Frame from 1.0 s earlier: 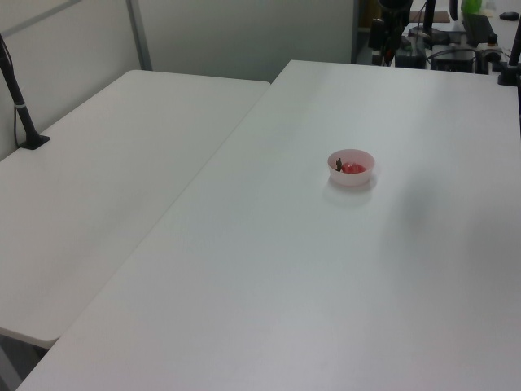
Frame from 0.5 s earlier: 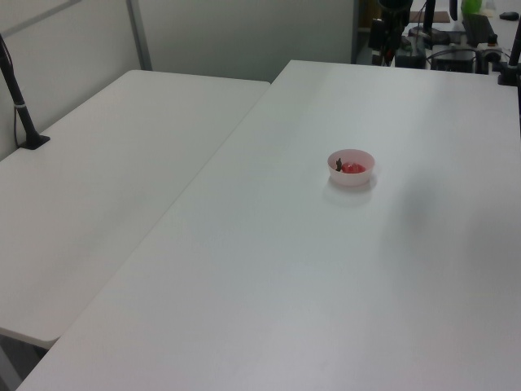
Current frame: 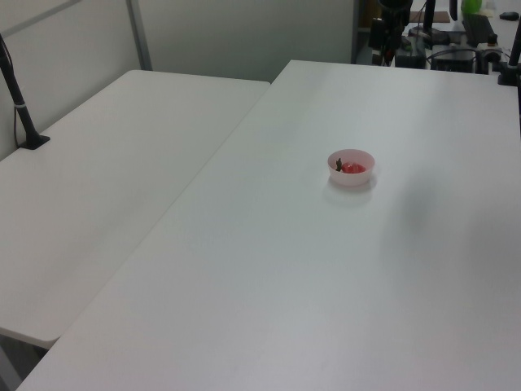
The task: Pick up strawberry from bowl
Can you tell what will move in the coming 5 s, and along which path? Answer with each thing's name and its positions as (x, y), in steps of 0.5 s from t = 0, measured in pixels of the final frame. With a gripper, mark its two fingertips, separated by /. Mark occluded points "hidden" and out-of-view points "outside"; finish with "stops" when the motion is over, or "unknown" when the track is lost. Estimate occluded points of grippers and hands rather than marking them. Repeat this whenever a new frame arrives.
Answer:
red strawberry with green leaves: (351, 169) (351, 169) (351, 169) (351, 169) (351, 169) (350, 169) (348, 168) (346, 163) (346, 148) (364, 117) (386, 110)
gripper: (394, 49)/(378, 64) (392, 67)/(383, 84) (375, 118)/(363, 134) (366, 143)/(353, 157) (356, 158)/(342, 172) (356, 167)/(343, 181) (352, 170)/(345, 178) (351, 170)/(345, 177) (347, 151)/(339, 158) (365, 118)/(360, 125) (388, 112)/(384, 119)

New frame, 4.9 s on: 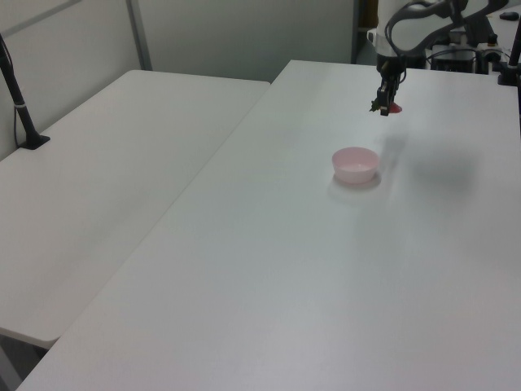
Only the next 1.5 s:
red strawberry with green leaves: (387, 107) (381, 126) stops
gripper: (389, 110)/(385, 116) (382, 128)/(378, 137) (384, 103)/(373, 118) (392, 67)/(376, 81)

